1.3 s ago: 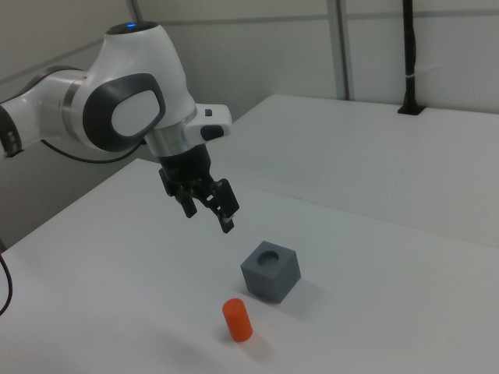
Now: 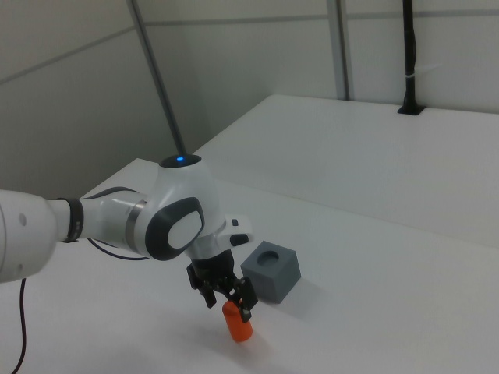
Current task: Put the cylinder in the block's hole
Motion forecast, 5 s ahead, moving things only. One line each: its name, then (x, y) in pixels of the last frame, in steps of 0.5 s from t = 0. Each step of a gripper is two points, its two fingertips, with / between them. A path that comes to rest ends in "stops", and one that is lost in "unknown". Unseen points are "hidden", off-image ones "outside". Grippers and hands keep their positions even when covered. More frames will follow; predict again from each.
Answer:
orange cylinder: (237, 320) (238, 304) (240, 287) (248, 268) (259, 248) (262, 243) (260, 247) (262, 248) stops
gripper: (246, 320)/(214, 307) (245, 322)/(224, 313) (244, 305)/(227, 297) (258, 234)/(241, 229) (275, 241)/(258, 236) (265, 240)/(248, 236) (265, 245)/(248, 241) (267, 245)/(250, 241) (269, 247)/(251, 243) (275, 248)/(243, 241) (267, 246)/(236, 238)

